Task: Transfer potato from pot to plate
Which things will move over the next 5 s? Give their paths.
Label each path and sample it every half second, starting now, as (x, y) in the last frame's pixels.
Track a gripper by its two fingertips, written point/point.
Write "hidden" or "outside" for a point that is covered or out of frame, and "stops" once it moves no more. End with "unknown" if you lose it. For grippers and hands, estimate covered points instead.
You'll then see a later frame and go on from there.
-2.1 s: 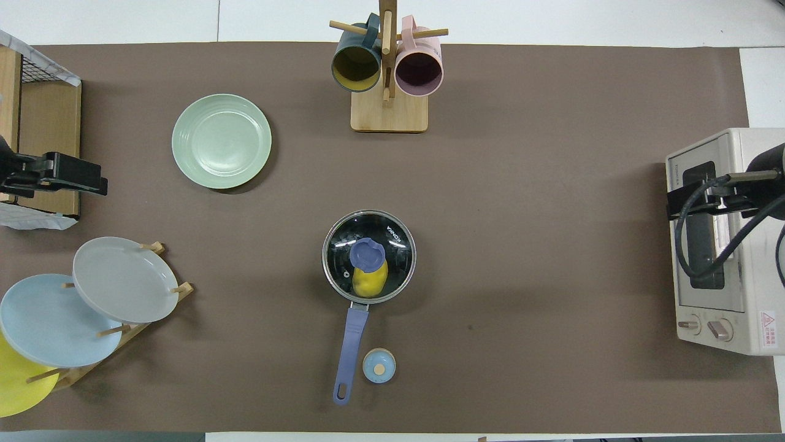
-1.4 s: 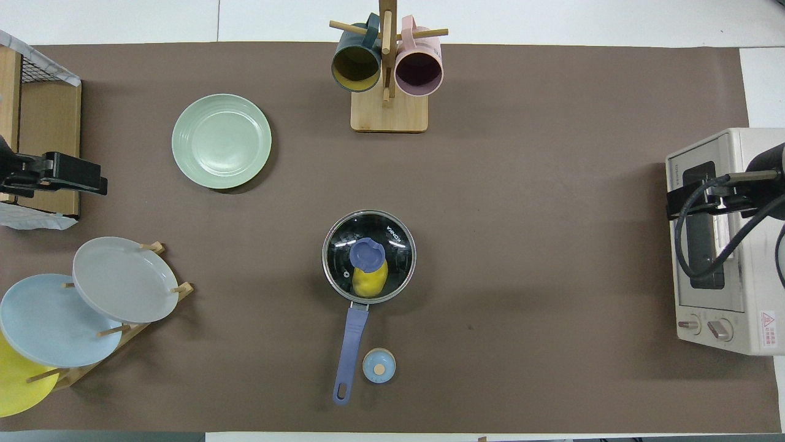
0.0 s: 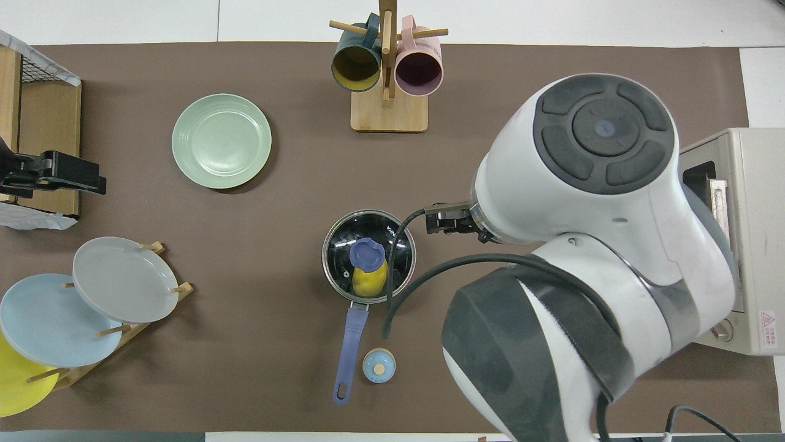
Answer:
glass lid with blue knob: (369, 255) (369, 255) hidden (369, 255) (369, 255) (369, 255) (369, 255) (369, 255) (508, 205) (584, 208) (583, 223)
robot's left gripper: (97, 184)/(26, 188) (100, 183)/(28, 189) (101, 184)/(30, 189) (102, 184)/(31, 189) (104, 185)/(34, 190) (104, 185)/(34, 190) (104, 185)/(34, 190) (106, 185)/(36, 190) (245, 203)/(184, 211) (386, 249)/(340, 260) (386, 254)/(342, 265)
robot's right gripper: (510, 216)/(446, 220) (415, 227)/(361, 227) (378, 249)/(328, 255) (377, 257)/(328, 265) (394, 240)/(346, 250) (391, 242)/(345, 253) (384, 245)/(352, 252) (396, 238)/(362, 244) (526, 186)/(491, 195) (614, 187)/(584, 196) (602, 211)/(574, 221)

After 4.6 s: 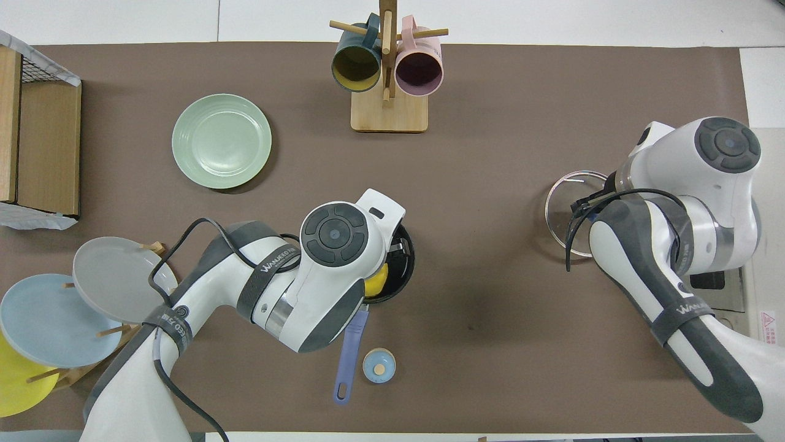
yellow potato: (369, 273) (369, 273) (369, 273) (370, 272) (353, 255) (287, 204) (209, 150) (212, 149) stops
robot's left gripper: (388, 252)/(343, 263) (388, 255)/(344, 266) (393, 261)/(350, 271) (385, 263)/(357, 269) (374, 247)/(344, 255) (246, 155)/(212, 165) (218, 136)/(190, 142) (223, 136)/(192, 141) (181, 111)/(132, 120) (98, 174)/(31, 186) (110, 214)/(43, 225)
robot's right gripper: (608, 197)/(579, 207) (604, 210)/(572, 222) (664, 179)/(612, 195) (690, 192)/(630, 201) (727, 202)/(660, 210) (752, 201)/(683, 205) (738, 201)/(672, 205) (736, 199)/(669, 203) (742, 206)/(675, 210) stops

